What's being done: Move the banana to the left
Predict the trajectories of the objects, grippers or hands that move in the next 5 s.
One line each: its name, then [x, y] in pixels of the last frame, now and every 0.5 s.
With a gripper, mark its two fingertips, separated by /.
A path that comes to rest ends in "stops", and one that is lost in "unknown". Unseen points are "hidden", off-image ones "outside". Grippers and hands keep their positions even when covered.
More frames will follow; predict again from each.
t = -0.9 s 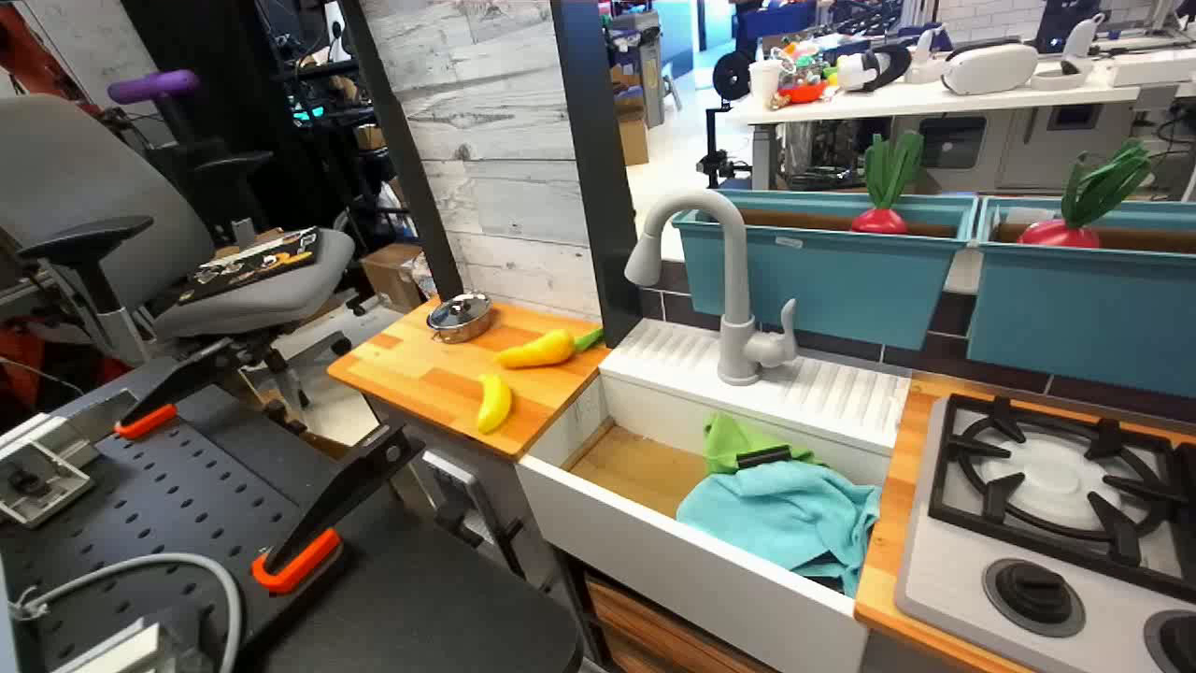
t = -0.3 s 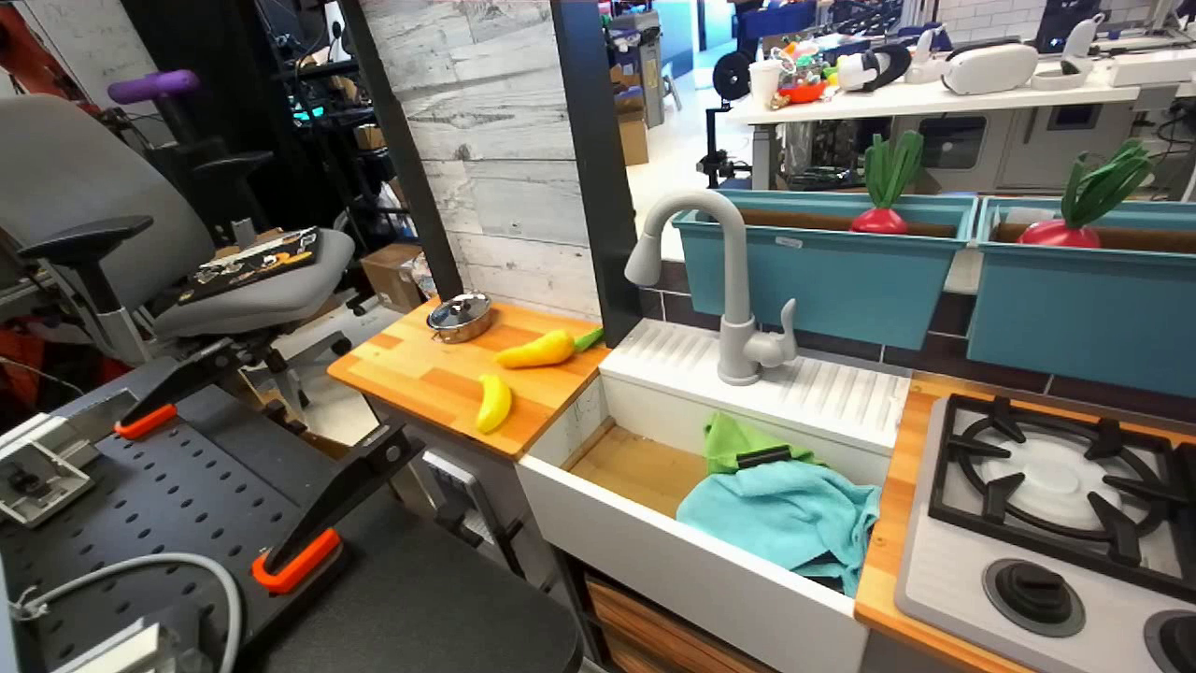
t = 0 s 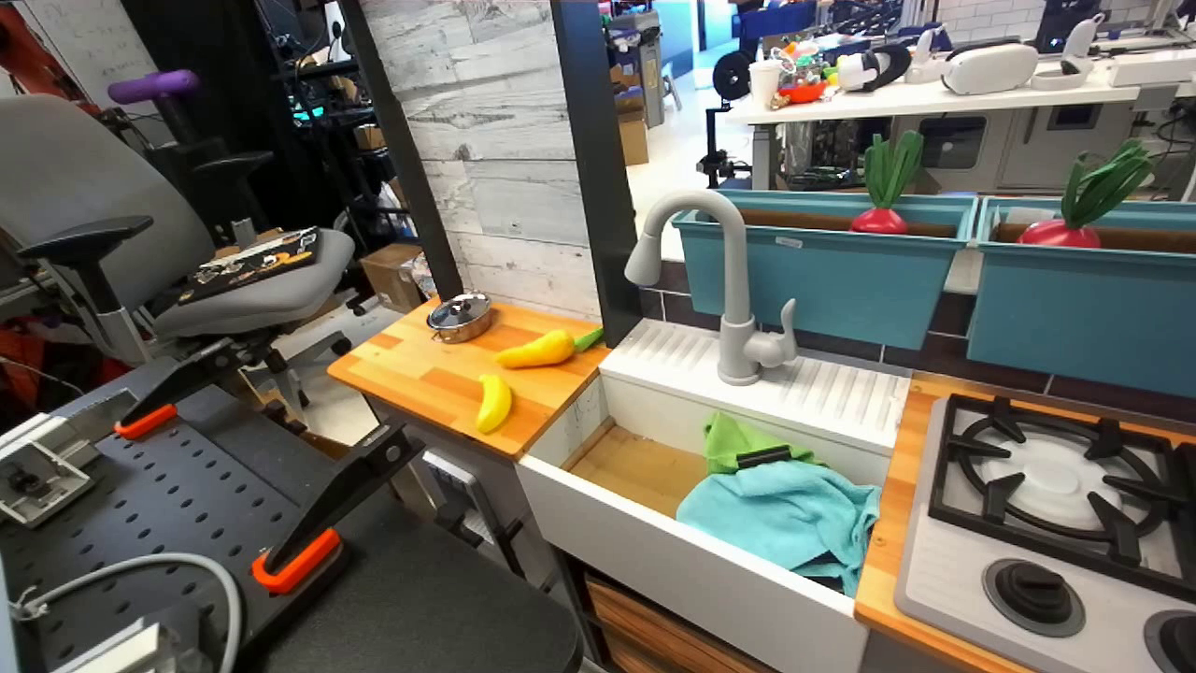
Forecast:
gripper: outside outside outside outside outside [395, 90]/[301, 122] [476, 238]/[395, 251] [516, 328]/[441, 334] [519, 372]/[448, 378] [525, 398]/[466, 405] [521, 395]/[500, 398]

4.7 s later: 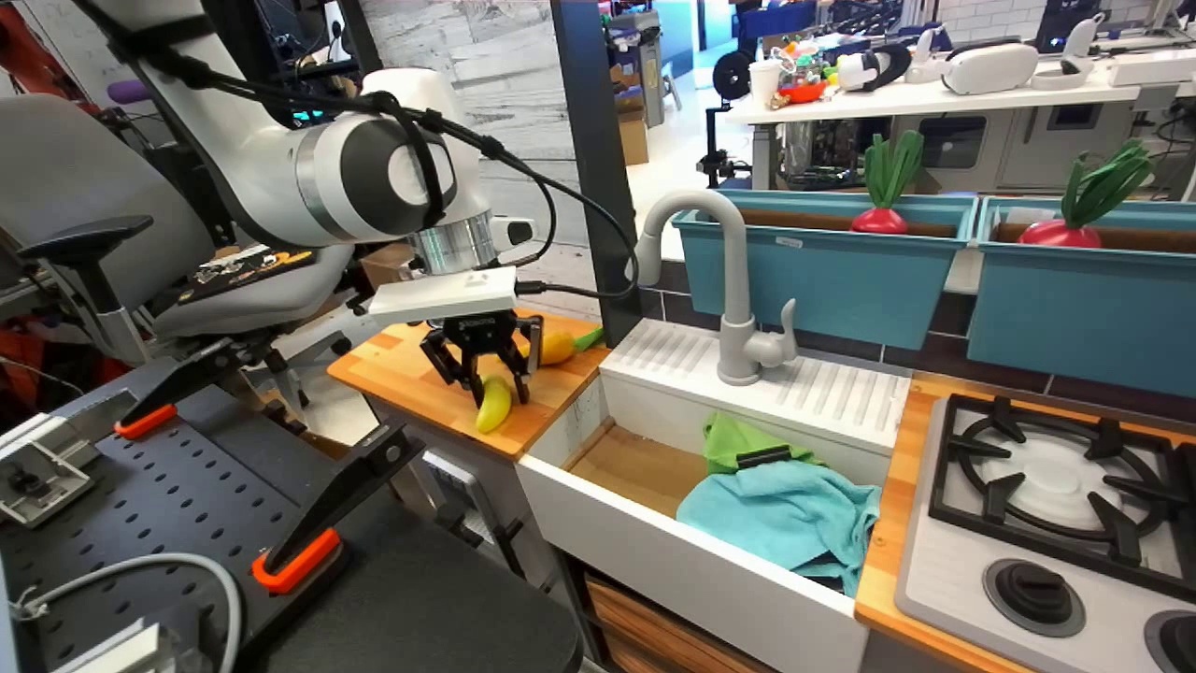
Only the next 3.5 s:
yellow toy banana: [493, 402] [482, 372] [472, 343] [447, 326] [426, 332] [424, 359] [435, 374] [434, 383]
gripper: [523, 399]/[483, 405] [524, 385]/[503, 389] [505, 345]/[485, 352] [468, 315]/[448, 323] [446, 327]/[427, 335] [443, 357]/[425, 365] [454, 361]/[430, 372] [471, 344]/[415, 369]

